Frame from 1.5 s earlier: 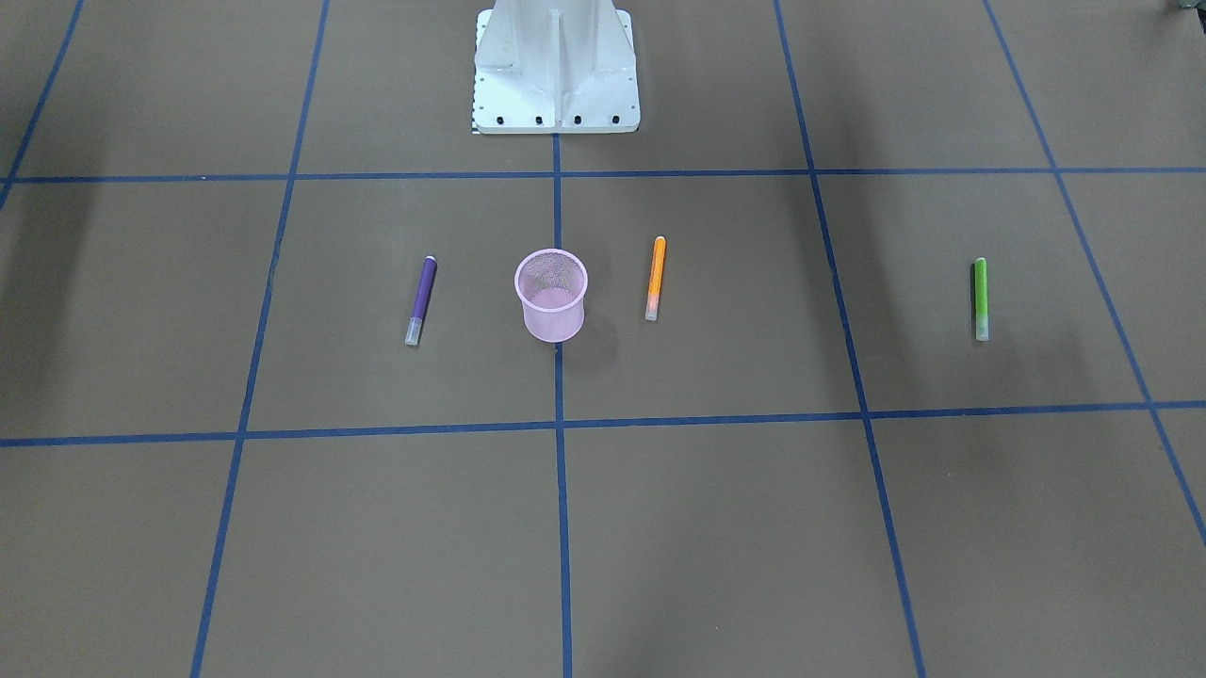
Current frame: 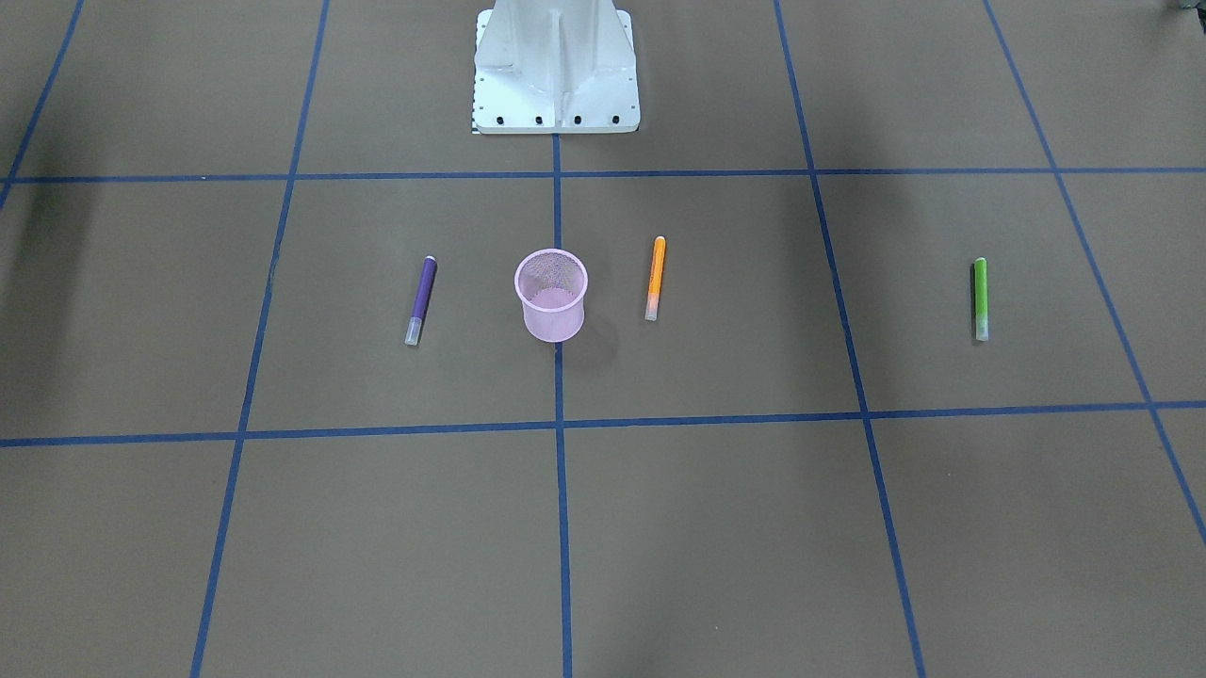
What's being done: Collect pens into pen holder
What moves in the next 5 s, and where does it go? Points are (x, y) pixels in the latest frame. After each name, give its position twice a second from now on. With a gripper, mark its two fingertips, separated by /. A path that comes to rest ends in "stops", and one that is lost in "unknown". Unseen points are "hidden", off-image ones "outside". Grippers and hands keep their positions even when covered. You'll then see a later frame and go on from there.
green pen: (980, 299) (980, 299) (980, 299) (980, 299) (980, 299) (980, 299) (981, 298) (983, 295) (985, 292) (931, 291) (838, 281)
robot's left gripper: outside outside (1162, 302)/(1093, 285) (1060, 347)/(996, 330) (1017, 350)/(979, 339) (1011, 346)/(980, 337) (1007, 340)/(980, 332) (997, 337)/(973, 330) (995, 327)/(985, 323) (948, 313)/(937, 307) (843, 324)/(832, 315)

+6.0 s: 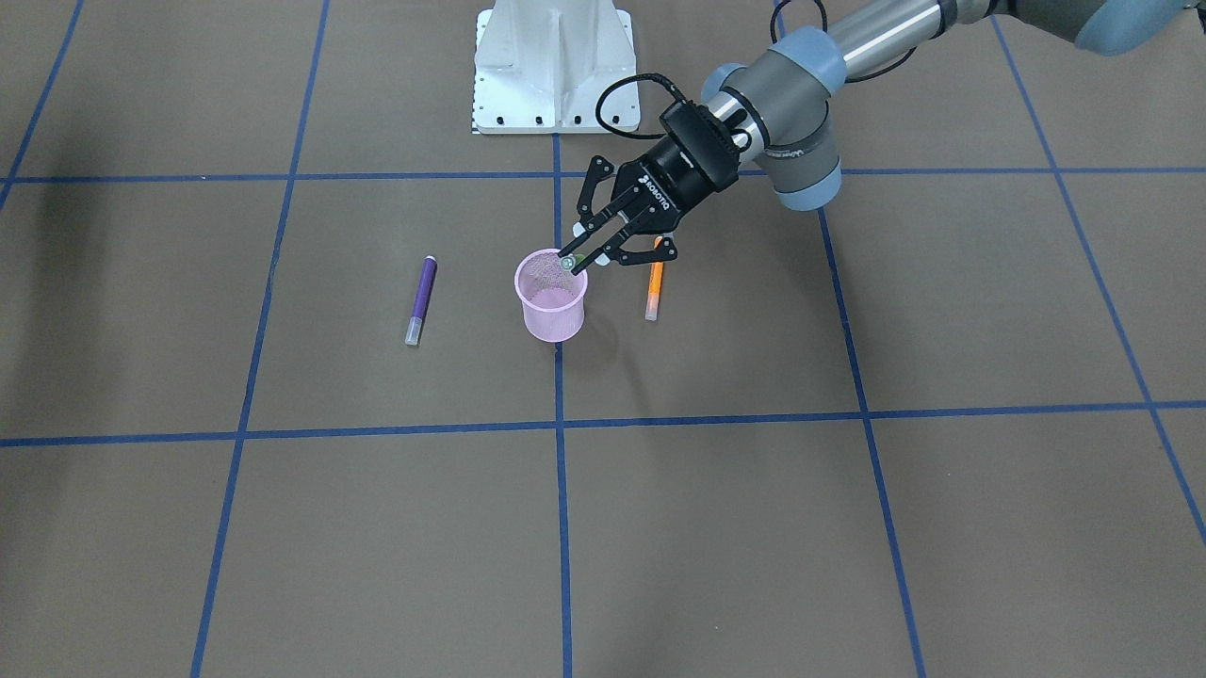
green pen: (588, 247) (568, 264) (558, 279) (549, 295) stops
robot's left gripper: (561, 274)/(552, 262) (548, 281)/(533, 263) (547, 278)/(506, 226) (653, 327)/(599, 276) (886, 338)/(820, 296) (1119, 317)/(1042, 283) outside/(1158, 253) outside/(1171, 227) outside/(1169, 214) stops
robot's right gripper: outside outside outside outside (152, 281)/(71, 291) (311, 286)/(237, 289) (391, 307)/(323, 307) (420, 314)/(359, 311) (431, 316)/(390, 313) (426, 316)/(397, 313) (428, 315)/(404, 314)

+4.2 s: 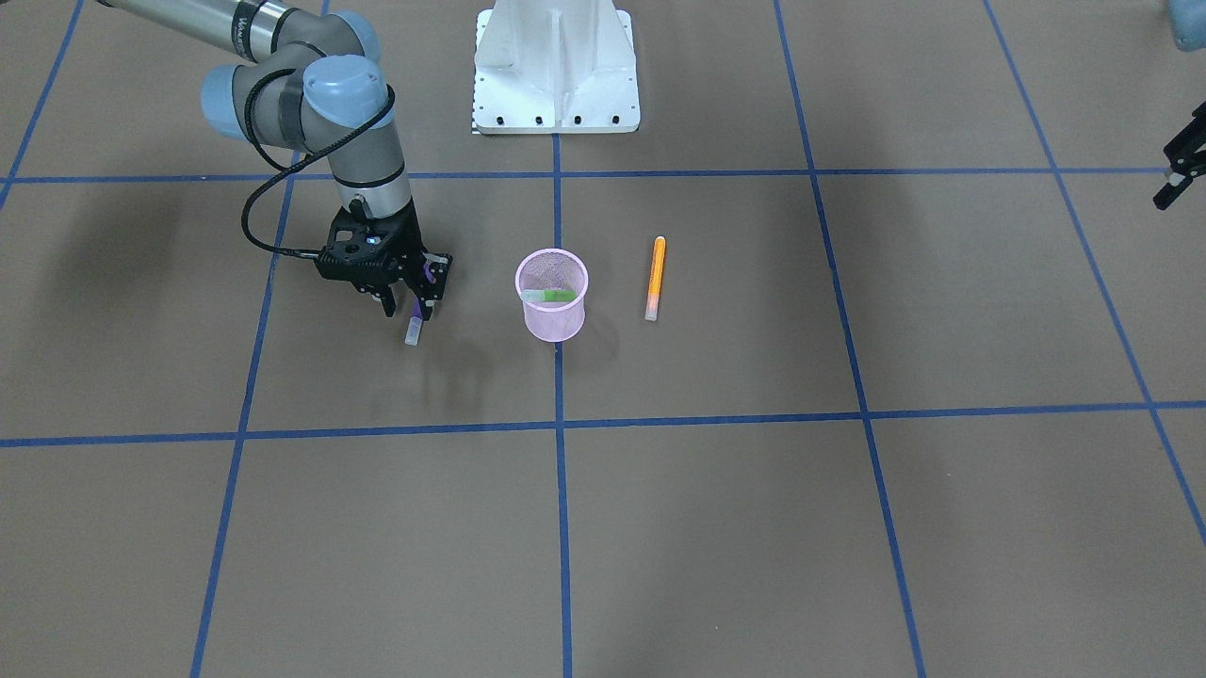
purple pen: (420, 301) (420, 301) (420, 301) (421, 298) (433, 290) (448, 286) (491, 275) (527, 273) (544, 292) (551, 299) (552, 298)
robot's left gripper: outside/(1169, 212) outside/(1168, 210) outside/(1168, 210) outside/(1168, 210) outside/(1165, 211) outside/(1163, 217) outside/(1161, 228) outside/(1162, 234) outside/(1161, 235) outside/(1155, 235) (1141, 280)/(1069, 247)
robot's right gripper: (429, 316)/(392, 313) (427, 315)/(401, 313) (426, 317)/(405, 315) (422, 316)/(410, 315) (433, 306)/(420, 305) (448, 304)/(434, 303) (496, 279)/(482, 278) (527, 283)/(513, 282) (536, 285)/(516, 283) (557, 272)/(490, 266) (510, 291)/(431, 284)

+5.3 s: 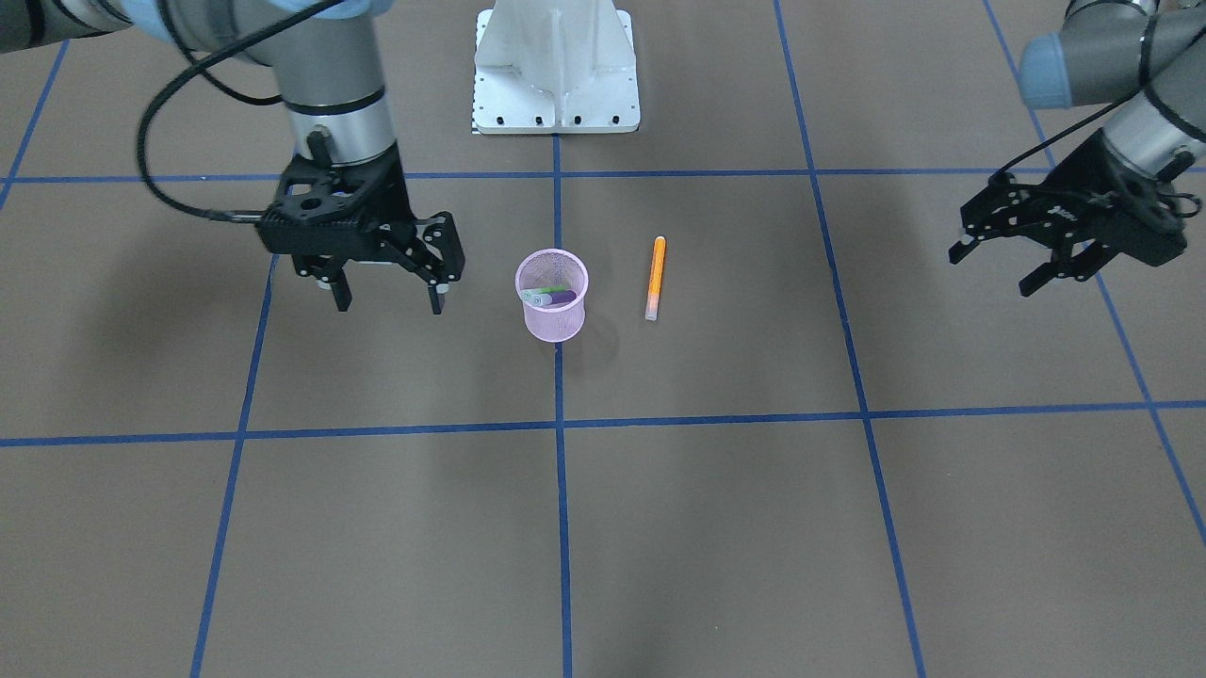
orange pen: (656, 279) (656, 279) (656, 279) (656, 279) (655, 278) (653, 278) (650, 277) (633, 269) (613, 259) (592, 252) (566, 282)
robot's left gripper: (1028, 294)/(961, 262) (852, 304)/(788, 278) (738, 288)/(674, 268) (698, 301)/(643, 288) (683, 302)/(648, 294) (662, 300)/(634, 293) (655, 303)/(635, 299) (651, 304)/(639, 301) (622, 269)/(610, 263) (560, 290)/(548, 281) (541, 298)/(528, 287)
robot's right gripper: (438, 310)/(353, 307) (284, 321)/(187, 333) (114, 320)/(9, 345) (55, 314)/outside stops

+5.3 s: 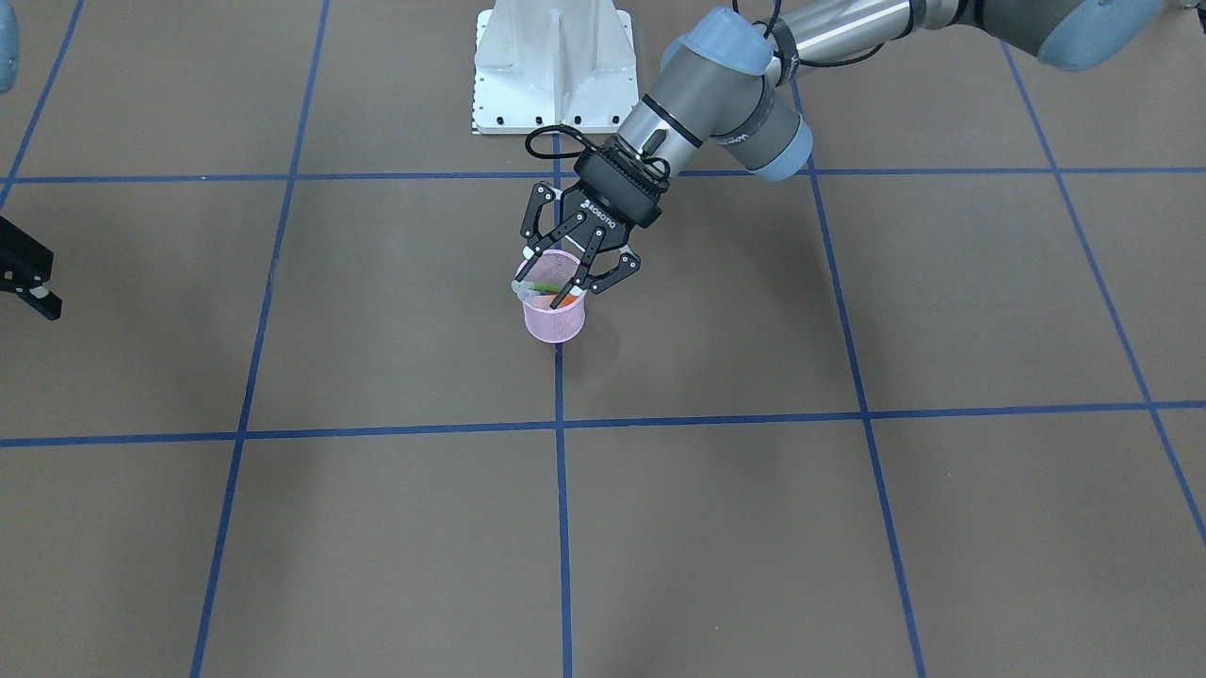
robot's left gripper: (545, 301)/(523, 282) (605, 316)/(544, 268) (827, 340)/(759, 299) (1110, 336)/(1037, 290) outside/(1179, 265) outside/(1188, 259) outside/(1187, 257) outside/(1187, 256) outside/(1187, 255) outside/(1187, 254) outside/(1185, 245)
robot's right gripper: (54, 314)/outside (32, 313)/outside outside outside outside outside outside outside outside stops

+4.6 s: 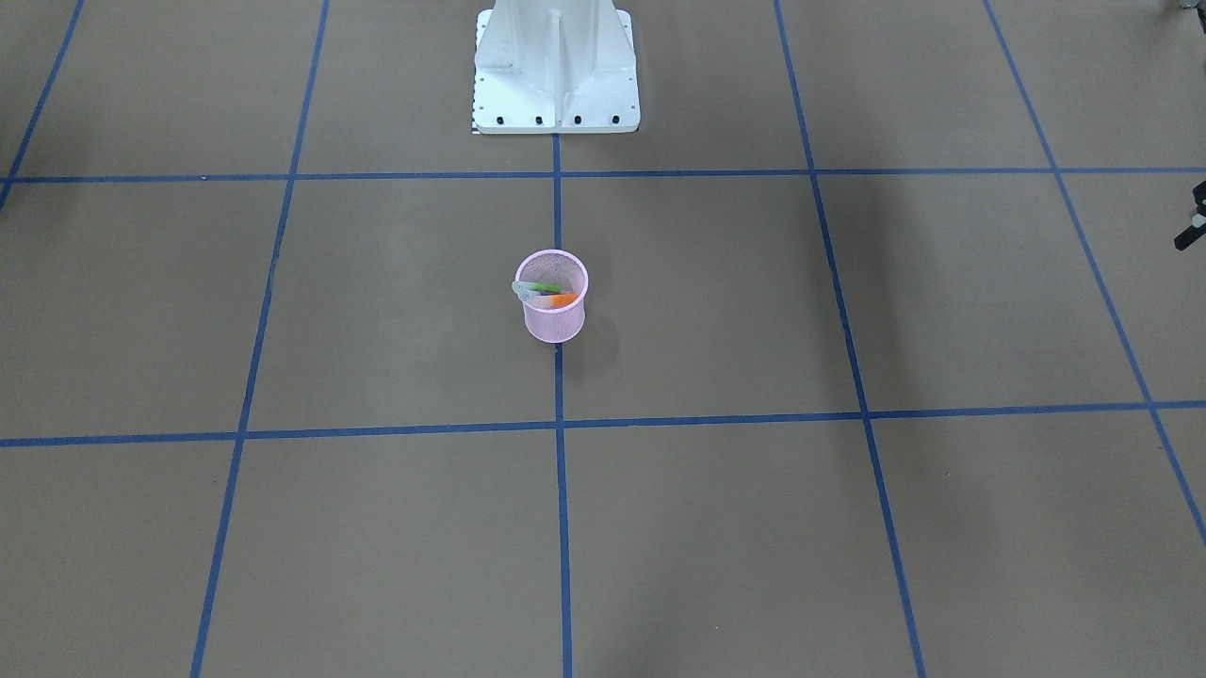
yellow pen: hidden hidden hidden hidden hidden hidden (159, 375) (386, 365) (467, 326) (543, 290) (547, 294)
robot's left gripper: outside/(1187, 254) outside/(1184, 243) outside/(1183, 239) outside/(1193, 242) outside outside stops
robot's right gripper: outside outside outside outside outside outside (152, 400)/(138, 403) (388, 381)/(373, 383) (504, 337)/(490, 339) (543, 300)/(530, 302) (556, 290)/(514, 295)

